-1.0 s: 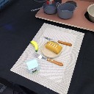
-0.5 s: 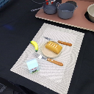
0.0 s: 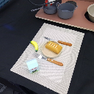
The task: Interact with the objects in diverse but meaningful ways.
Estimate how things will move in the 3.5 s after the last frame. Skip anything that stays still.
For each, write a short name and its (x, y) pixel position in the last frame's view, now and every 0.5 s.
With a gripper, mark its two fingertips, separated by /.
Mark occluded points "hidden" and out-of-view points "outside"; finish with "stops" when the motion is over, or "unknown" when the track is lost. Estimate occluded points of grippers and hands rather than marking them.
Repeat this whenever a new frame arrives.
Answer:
red tomato: (49, 3) (49, 6) stops
gripper: (49, 4)/(48, 0) (50, 5)/(48, 0) outside outside outside outside (40, 2)/outside (35, 8)/(41, 1)

